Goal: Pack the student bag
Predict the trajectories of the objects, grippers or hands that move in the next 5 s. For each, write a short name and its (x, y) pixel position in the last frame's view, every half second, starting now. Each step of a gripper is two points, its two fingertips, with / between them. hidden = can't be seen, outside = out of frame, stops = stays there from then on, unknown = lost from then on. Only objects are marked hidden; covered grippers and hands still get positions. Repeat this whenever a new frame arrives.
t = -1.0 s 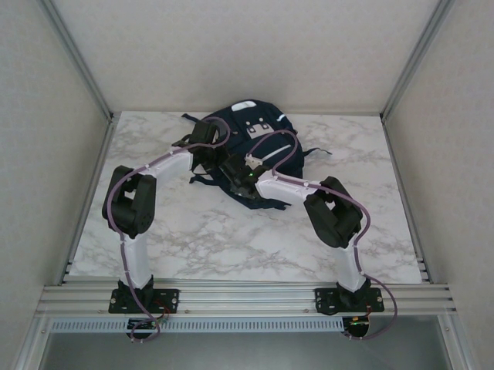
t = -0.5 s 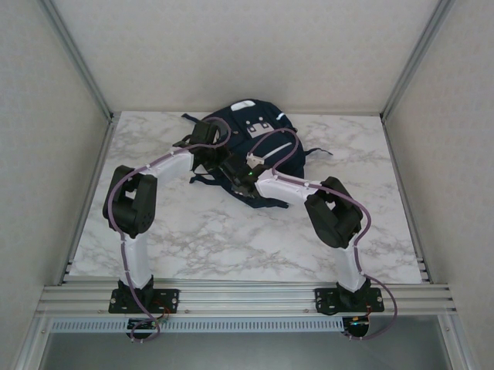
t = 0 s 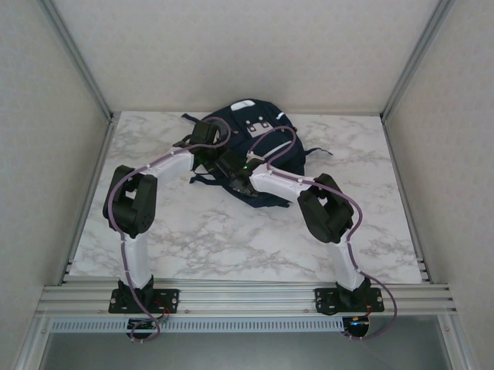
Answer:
navy blue backpack: (253, 151) (253, 150) (253, 150) (253, 150) (254, 150) (254, 150) (254, 150) (251, 152) (247, 156) (242, 160) (234, 162)
left gripper: (228, 155)/(218, 166) (231, 156)/(221, 167) (232, 157)/(222, 167) (247, 165)/(235, 175) (252, 169)/(237, 181) (252, 170)/(235, 182) (252, 169)/(235, 181) (244, 169)/(229, 180) (231, 169)/(218, 179) (218, 170)/(207, 178) (213, 167)/(197, 188)
right gripper: (232, 186)/(249, 194) (241, 189)/(259, 197) (242, 191)/(260, 197) (251, 190)/(269, 193) (263, 188)/(277, 192) (264, 185)/(277, 191) (258, 188)/(273, 193) (260, 189)/(273, 193) (267, 186)/(276, 192) (274, 183)/(279, 190) (231, 191)/(240, 196)

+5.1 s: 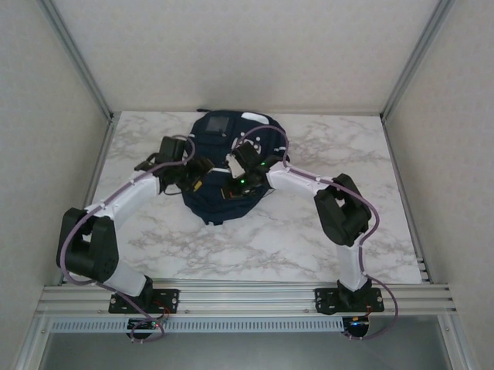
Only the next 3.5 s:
left gripper: (212, 166)/(194, 190) (215, 178)/(203, 196) (215, 183)/(201, 198) (205, 173)/(190, 184) (195, 162)/(180, 170) (151, 179)/(117, 190) (153, 176)/(111, 194) (155, 170)/(116, 188)
right gripper: (222, 193)/(232, 197) (226, 195)/(236, 201) (256, 185)/(262, 194) (276, 177)/(279, 188) (295, 168)/(297, 181) (314, 184)/(316, 197) (319, 180)/(318, 193) (319, 178)/(318, 192)

